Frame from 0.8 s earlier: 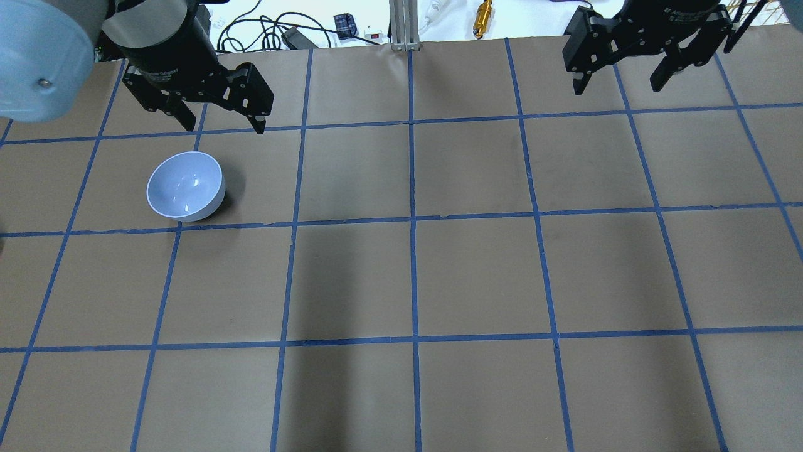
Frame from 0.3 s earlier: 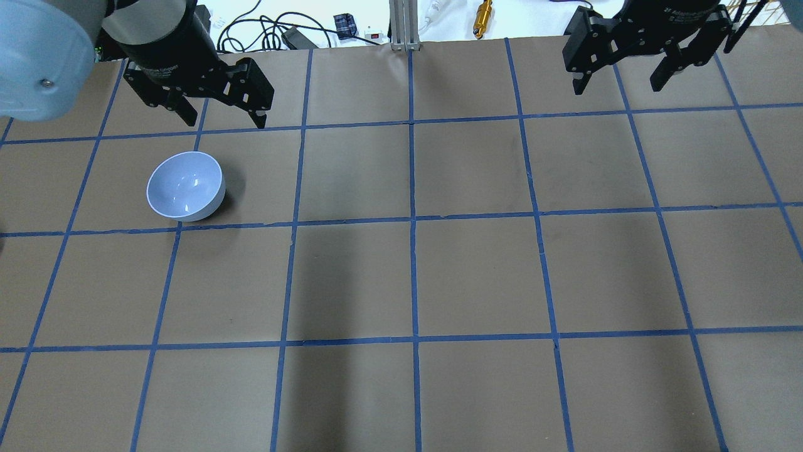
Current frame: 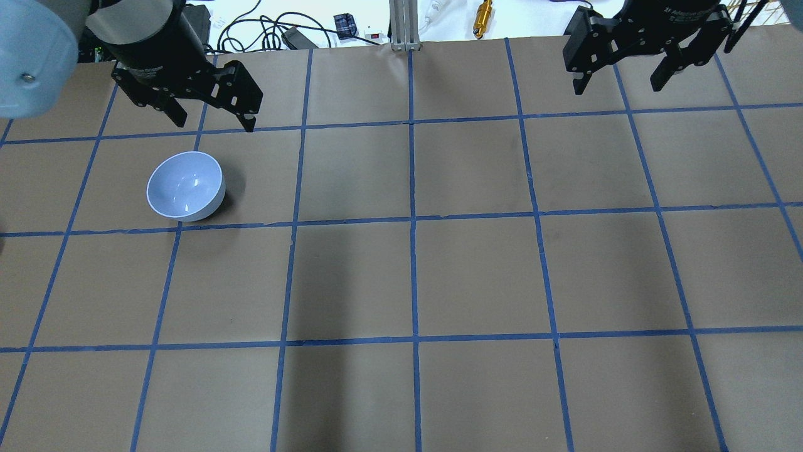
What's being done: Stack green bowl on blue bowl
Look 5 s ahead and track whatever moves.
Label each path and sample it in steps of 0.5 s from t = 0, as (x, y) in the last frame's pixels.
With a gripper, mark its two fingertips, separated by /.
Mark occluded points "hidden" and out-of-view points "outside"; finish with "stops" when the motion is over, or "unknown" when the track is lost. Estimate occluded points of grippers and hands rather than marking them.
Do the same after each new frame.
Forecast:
robot's left gripper: (188, 122)/(251, 126) (97, 136)/(152, 150) outside/(12, 179) outside outside outside outside outside outside outside outside

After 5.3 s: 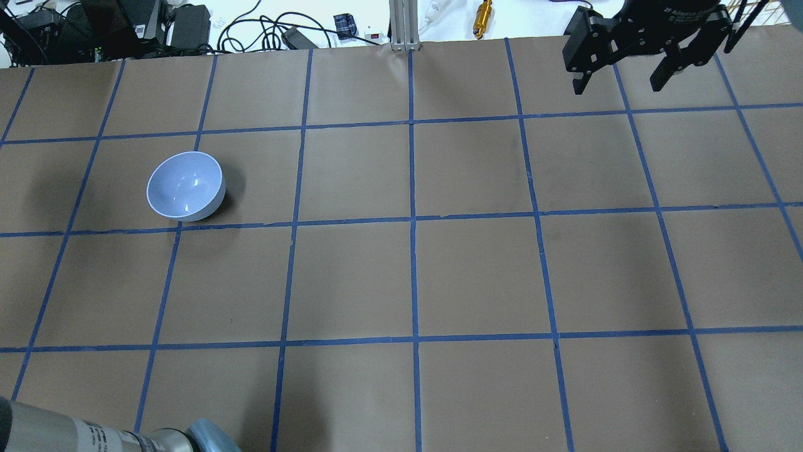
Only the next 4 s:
green bowl: hidden (59, 125) (159, 141) (179, 170) (182, 177) (183, 184) stops
robot's left gripper: outside (89, 154)/(88, 157) (158, 179)/(158, 181) (177, 206)/(177, 209) (174, 193)/(175, 209) (141, 153)/(147, 196) (104, 131)/(128, 171) (159, 149)/(206, 171) (200, 154)/(263, 159)

